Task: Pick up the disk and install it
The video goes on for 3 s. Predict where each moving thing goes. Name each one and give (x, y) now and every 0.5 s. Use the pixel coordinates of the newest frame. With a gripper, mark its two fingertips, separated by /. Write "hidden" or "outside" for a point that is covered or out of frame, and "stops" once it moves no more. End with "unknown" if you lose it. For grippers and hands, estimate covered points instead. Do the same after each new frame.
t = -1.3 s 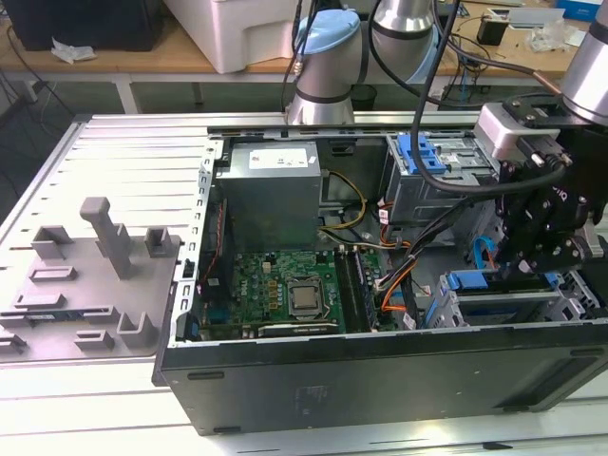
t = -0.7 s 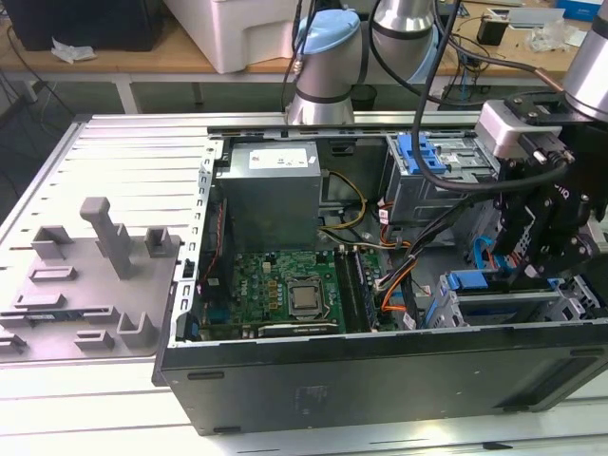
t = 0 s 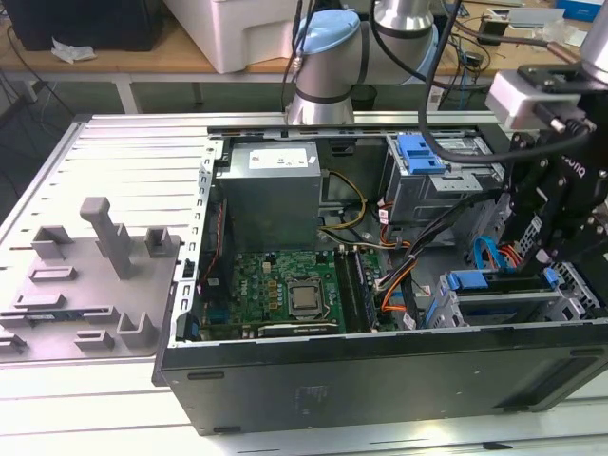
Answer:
gripper: (514, 233)/(533, 261) (519, 226)/(539, 254) (520, 222)/(541, 250) (519, 221)/(540, 250) (519, 221)/(540, 250) (519, 222)/(539, 249) (525, 232)/(531, 240)

